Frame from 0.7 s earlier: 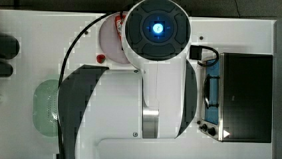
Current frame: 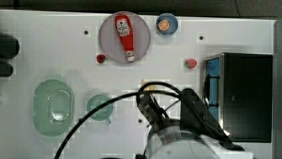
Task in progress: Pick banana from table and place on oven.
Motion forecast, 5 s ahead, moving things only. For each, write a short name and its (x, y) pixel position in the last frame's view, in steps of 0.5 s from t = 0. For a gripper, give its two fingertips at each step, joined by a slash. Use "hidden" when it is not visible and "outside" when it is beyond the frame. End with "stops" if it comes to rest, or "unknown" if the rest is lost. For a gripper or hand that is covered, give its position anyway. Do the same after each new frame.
peeled yellow toy banana: (147, 91) (147, 91) hidden hidden hidden hidden hidden hidden hidden (221, 69) hidden
gripper: (174, 133)/(151, 102) (161, 106)/(145, 84) (155, 106)/(142, 89) (154, 99)/(142, 83) (150, 109)/(139, 96) (145, 98)/(139, 92) (145, 94)/(140, 89) (146, 95)/(141, 89) (158, 89)/(150, 79) (224, 93)/(218, 85) (258, 106)/(251, 100)

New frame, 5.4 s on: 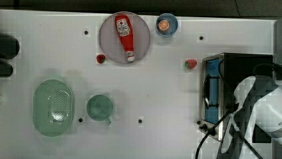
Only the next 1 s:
gripper: (259, 104)/(247, 93) (271, 100)/(249, 85) (279, 104)/(252, 87)

